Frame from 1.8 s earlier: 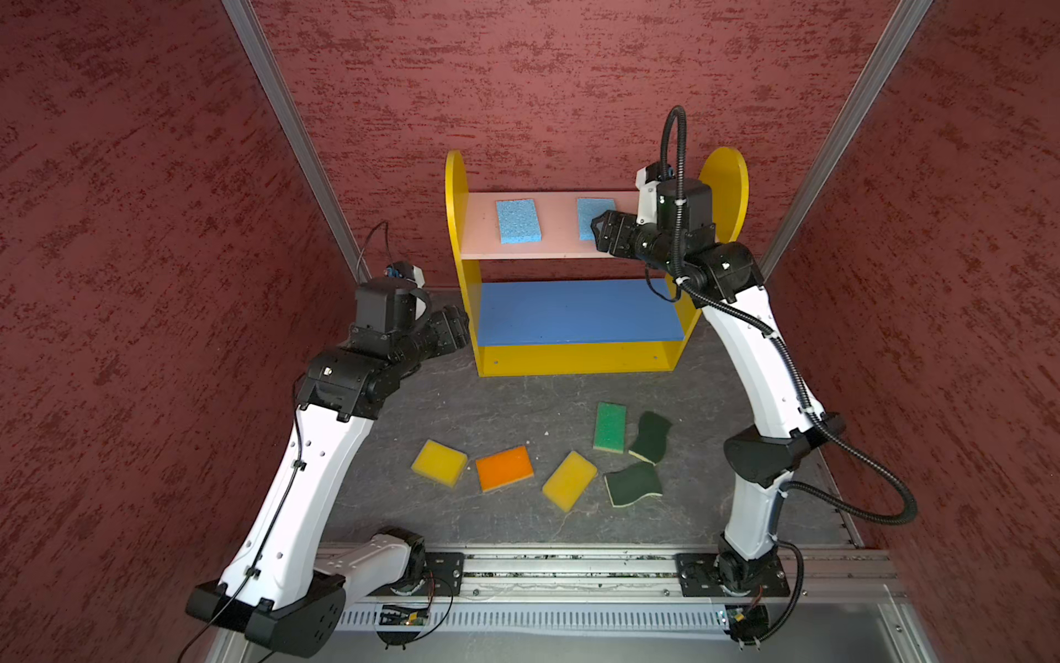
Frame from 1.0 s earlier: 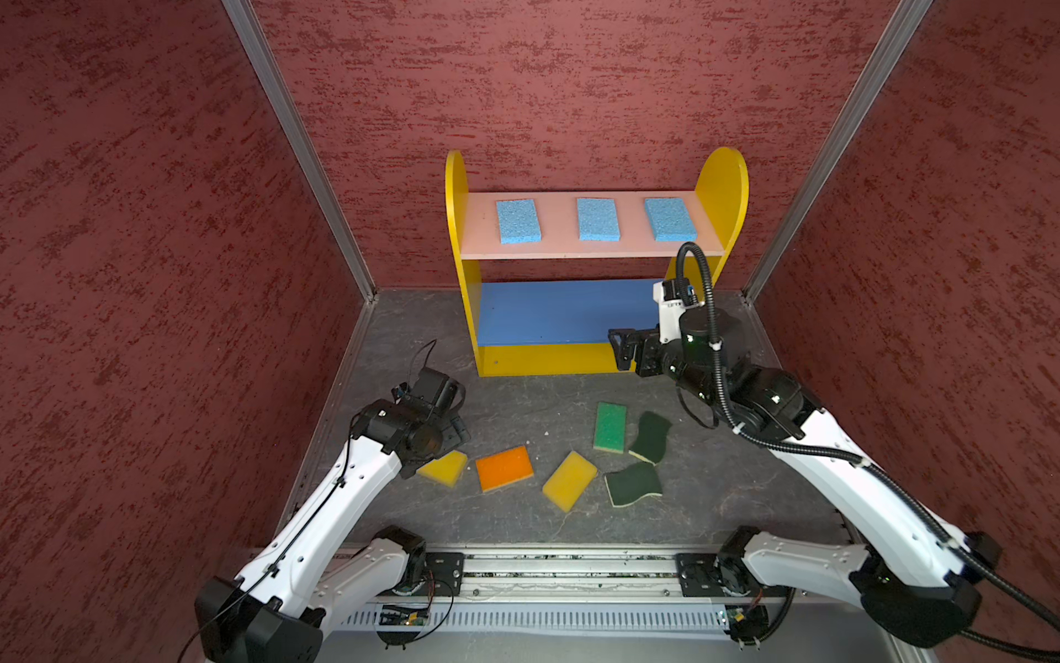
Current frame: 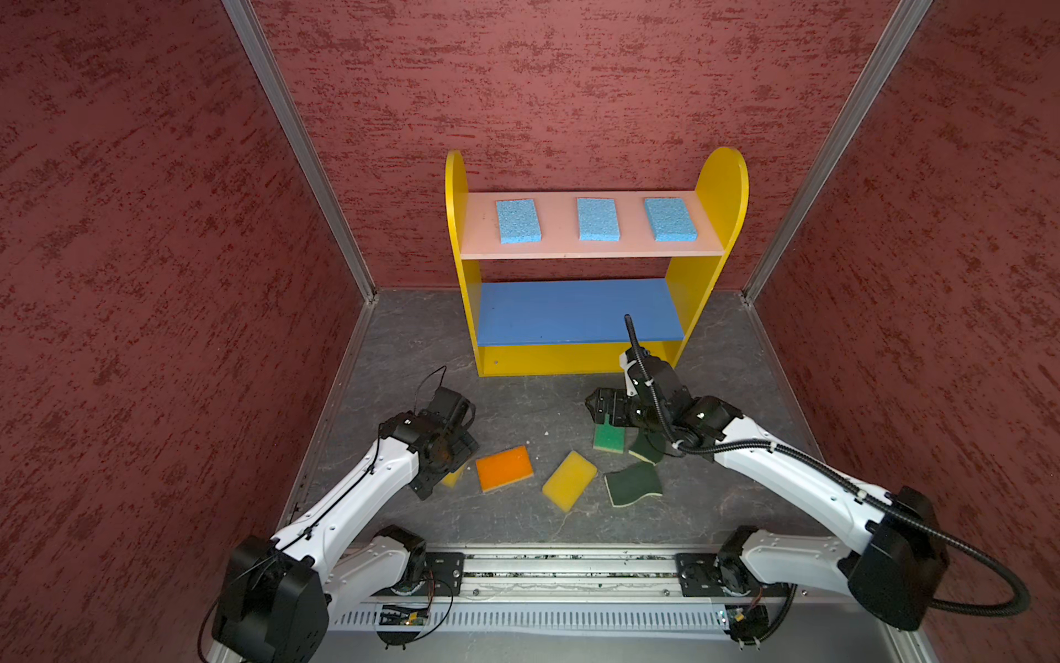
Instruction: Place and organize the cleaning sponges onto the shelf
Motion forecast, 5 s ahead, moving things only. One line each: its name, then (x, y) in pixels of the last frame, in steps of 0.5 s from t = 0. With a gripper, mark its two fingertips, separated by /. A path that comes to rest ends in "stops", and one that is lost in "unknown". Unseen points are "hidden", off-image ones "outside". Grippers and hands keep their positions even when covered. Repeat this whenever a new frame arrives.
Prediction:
left gripper: (427, 456)/(464, 467) (428, 458)/(462, 471) (429, 460)/(460, 475) (431, 462)/(459, 479) (434, 460)/(463, 477) (446, 447)/(477, 460) (470, 419)/(500, 427) (504, 382)/(535, 387) (539, 351)/(570, 356) (561, 331)/(591, 334) (568, 320)/(598, 324)
right gripper: (595, 423)/(586, 398) (593, 422)/(585, 398) (592, 422)/(584, 398) (591, 421)/(583, 398) (592, 421)/(584, 398) (596, 422)/(588, 399) (606, 426)/(598, 401) (620, 431)/(613, 404) (634, 434)/(630, 405) (643, 438)/(640, 410) (648, 439)/(646, 410)

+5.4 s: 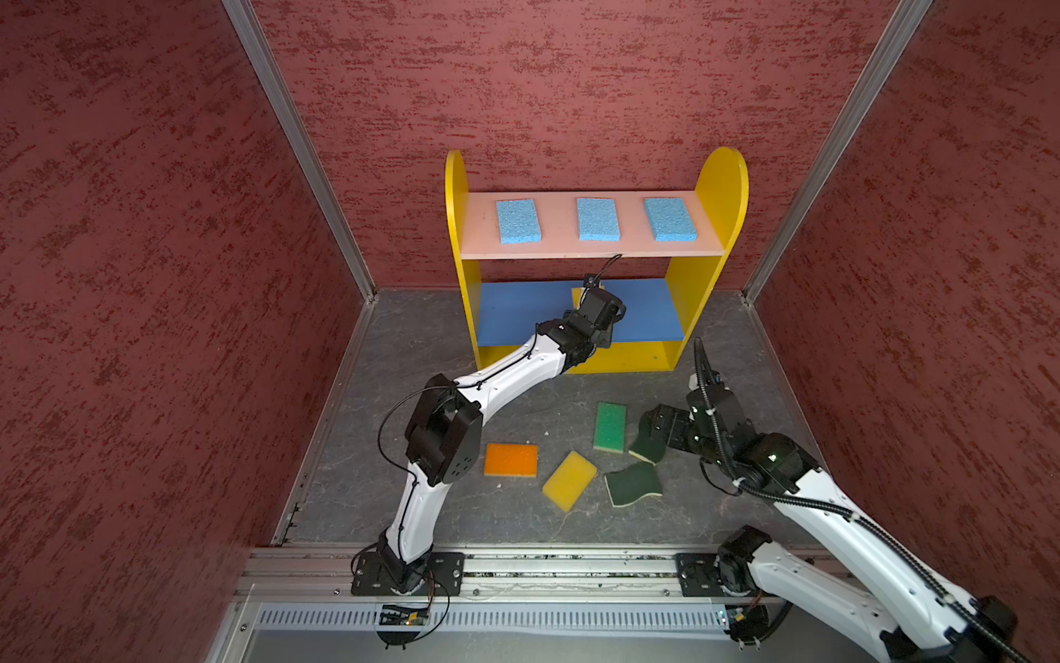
left gripper: (573, 312)/(603, 315) (571, 311)/(601, 313) (569, 310)/(598, 312) (568, 310)/(598, 312) (566, 309)/(604, 311) (566, 309)/(607, 311) (566, 310)/(609, 313) (564, 313)/(605, 318) (539, 336)/(580, 341) (496, 398)/(538, 404) (475, 435)/(516, 443)

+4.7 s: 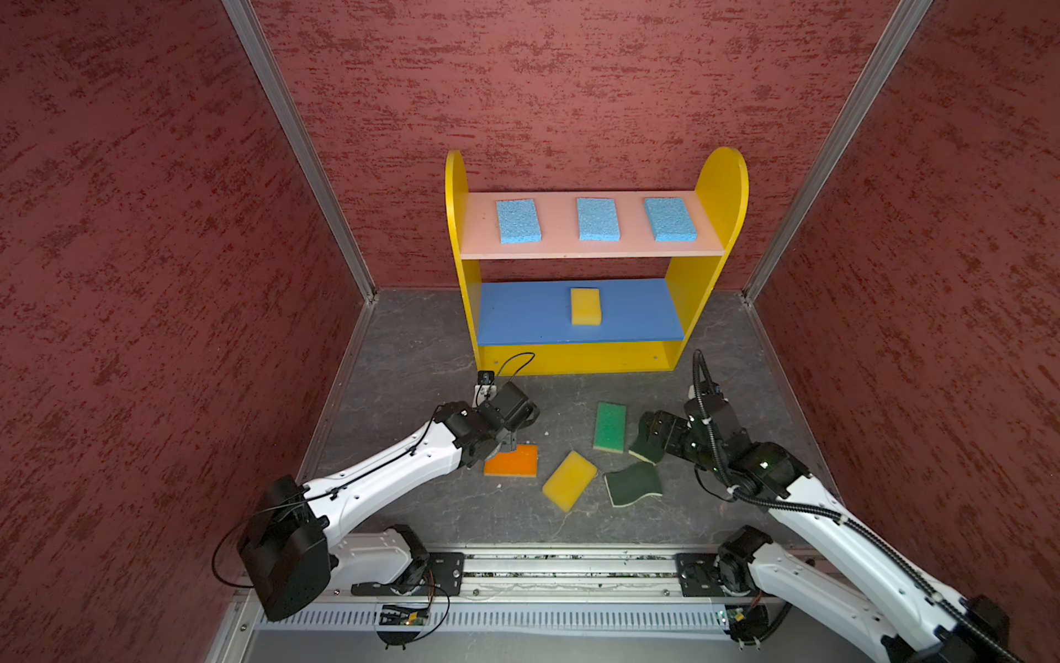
left gripper: (479, 424)/(520, 431) (479, 444)/(520, 455) (497, 459)/(530, 480) (509, 459)/(529, 490) (510, 451)/(539, 476) (507, 433)/(547, 445) (503, 416)/(544, 422) (470, 414)/(510, 420) (444, 418)/(483, 425) (448, 426)/(486, 435) (464, 434)/(502, 446)

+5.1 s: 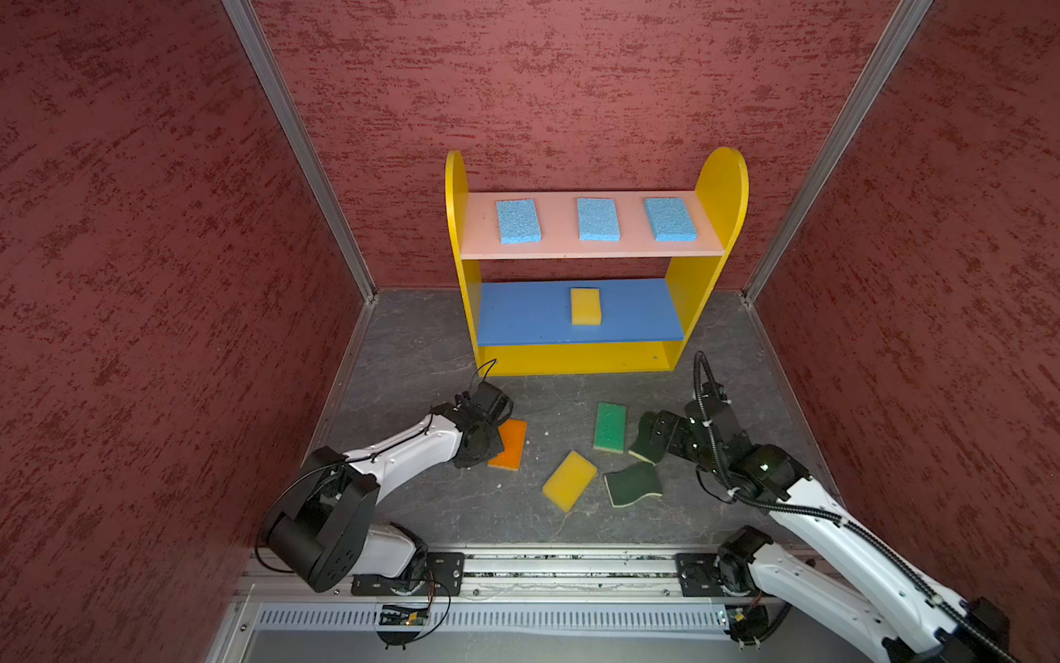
orange sponge: (508, 444) (508, 444) (508, 444) hidden hidden hidden hidden hidden (515, 325) (515, 320) (515, 313)
left gripper: (464, 434)/(502, 446) (474, 436)/(513, 443) (484, 444)/(527, 448) (490, 445)/(531, 453) (495, 446)/(532, 454) (497, 443)/(528, 449) (504, 413)/(535, 418) (505, 378)/(537, 383) (503, 347)/(533, 351) (502, 330)/(532, 333) (502, 323)/(532, 325)

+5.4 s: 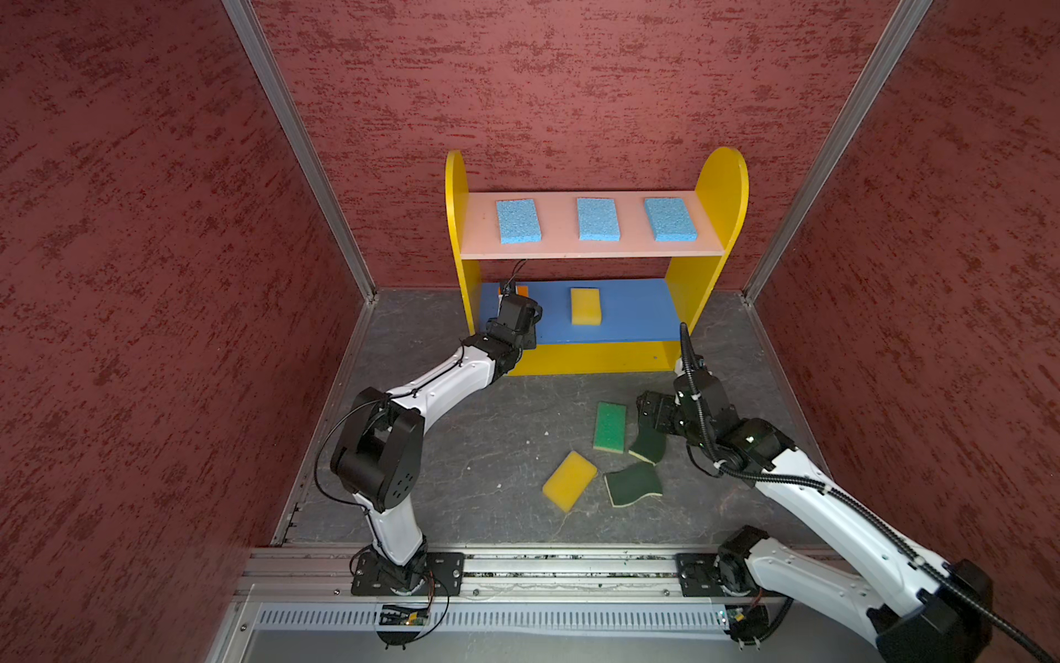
left gripper: (502, 317)/(532, 318) (502, 312)/(532, 313) (502, 312)/(532, 313) (497, 312)/(537, 313) (495, 313)/(536, 315) (492, 322)/(534, 324) (481, 359)/(525, 363) (464, 390)/(507, 396) (459, 400)/(499, 410) (459, 405)/(494, 420) (459, 410)/(488, 431)
right gripper: (639, 426)/(639, 396) (636, 424)/(636, 396) (636, 424)/(636, 396) (636, 424)/(636, 396) (637, 424)/(637, 396) (638, 424)/(637, 396) (631, 429)/(630, 401) (609, 446)/(616, 419) (579, 472)/(600, 451) (566, 471)/(595, 469) (554, 469)/(589, 487)

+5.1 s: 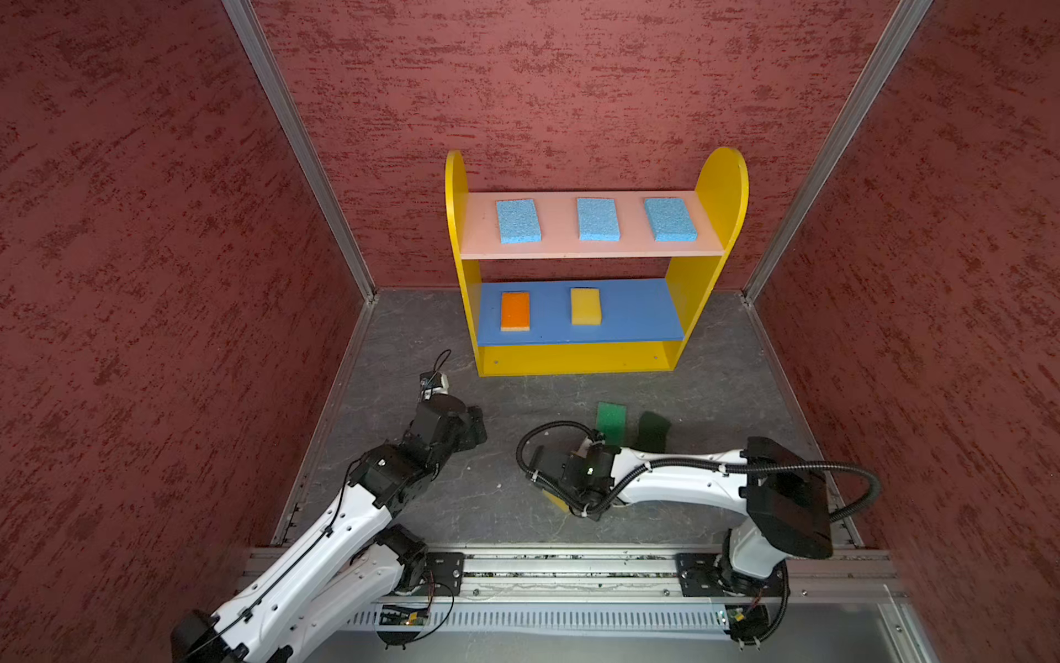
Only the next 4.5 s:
yellow sponge: (570, 481) (570, 481) hidden (570, 481) (570, 481) (573, 479) (585, 456) (614, 416) hidden hidden
right gripper: (552, 469)/(588, 491) (550, 469)/(588, 493) (551, 470)/(588, 494) (555, 472)/(585, 492) (555, 472)/(585, 492) (558, 472)/(590, 491) (570, 454)/(601, 467) (598, 421)/(631, 428) (629, 393)/(661, 396) (638, 373)/(669, 375)

